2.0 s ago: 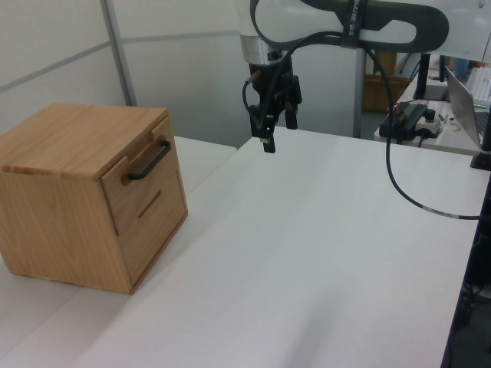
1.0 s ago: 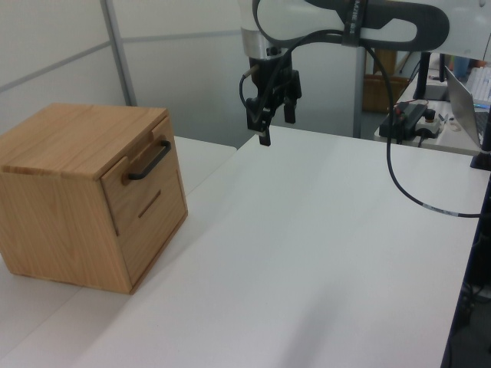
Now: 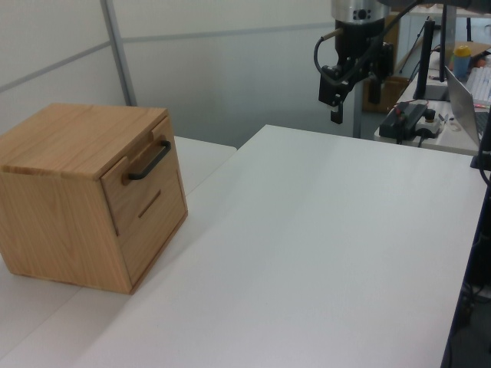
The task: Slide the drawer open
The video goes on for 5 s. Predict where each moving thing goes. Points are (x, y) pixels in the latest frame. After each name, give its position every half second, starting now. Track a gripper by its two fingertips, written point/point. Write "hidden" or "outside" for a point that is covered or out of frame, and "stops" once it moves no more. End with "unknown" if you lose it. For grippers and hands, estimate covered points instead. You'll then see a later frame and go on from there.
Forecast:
wooden drawer with black handle: (98, 169) (98, 169) (98, 169) (98, 169) (98, 169) (98, 169) (98, 169) (99, 169) (100, 169) (110, 170) (117, 171)
gripper: (373, 103)/(338, 121) (402, 110)/(357, 122) (403, 122)/(358, 131) (332, 138)/(289, 132) (252, 156)/(216, 141) (195, 161)/(163, 141) (173, 172)/(143, 151) (162, 169)/(149, 162) (158, 166)/(151, 162) (168, 166)/(161, 162) (189, 159)/(181, 155)

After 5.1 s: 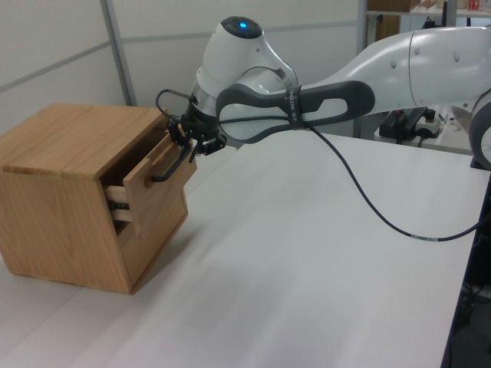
wooden drawer with black handle: (118, 171) (118, 171) (118, 171) (120, 172) (125, 172) (138, 173) (165, 176) (182, 178) stops
gripper: (190, 158)/(182, 155) (194, 160)/(181, 155) (207, 166)/(174, 155) (199, 169)/(177, 162) (190, 167)/(185, 165) (199, 166)/(194, 165) (238, 168)/(232, 168) (258, 166)/(252, 166) (259, 161)/(250, 161) (271, 146)/(240, 150) (278, 129)/(242, 143)

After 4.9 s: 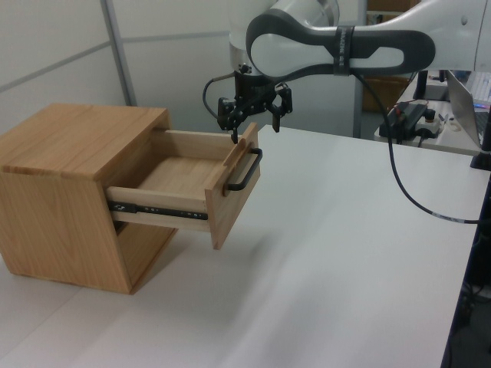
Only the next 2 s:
gripper: (275, 130)/(237, 140) (282, 132)/(255, 154) (283, 140)/(265, 162) stops

